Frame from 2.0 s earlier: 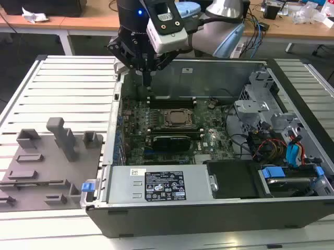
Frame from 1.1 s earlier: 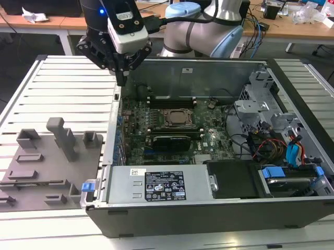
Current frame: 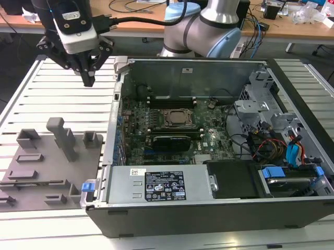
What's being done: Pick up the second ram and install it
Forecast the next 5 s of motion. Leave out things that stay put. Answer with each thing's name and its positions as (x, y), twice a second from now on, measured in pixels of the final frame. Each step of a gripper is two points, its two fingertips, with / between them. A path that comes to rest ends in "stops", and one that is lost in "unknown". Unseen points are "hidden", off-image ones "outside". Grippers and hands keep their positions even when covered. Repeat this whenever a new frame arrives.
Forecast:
black robot gripper: (87, 86)/(90, 86) (77, 86)/(81, 86) (68, 87)/(72, 87) (58, 87)/(62, 87) (50, 87)/(53, 87) (37, 87)/(40, 87) (28, 87)/(32, 87) outside outside outside outside

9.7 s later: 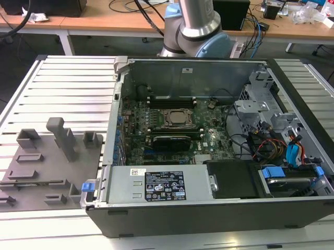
black robot gripper: outside outside outside outside outside (7, 122)/(11, 121) (14, 133)/(18, 133) (17, 138)/(21, 137) stops

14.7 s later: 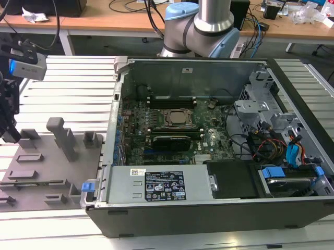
black robot gripper: (15, 142)/(18, 139) (15, 142)/(18, 139) (15, 142)/(18, 139) (15, 142)/(18, 139) (15, 142)/(18, 139) (15, 140)/(18, 136) (16, 139)/(19, 135) (17, 143)/(22, 136) (18, 146)/(25, 136) (19, 149)/(26, 138) (20, 151)/(27, 140)

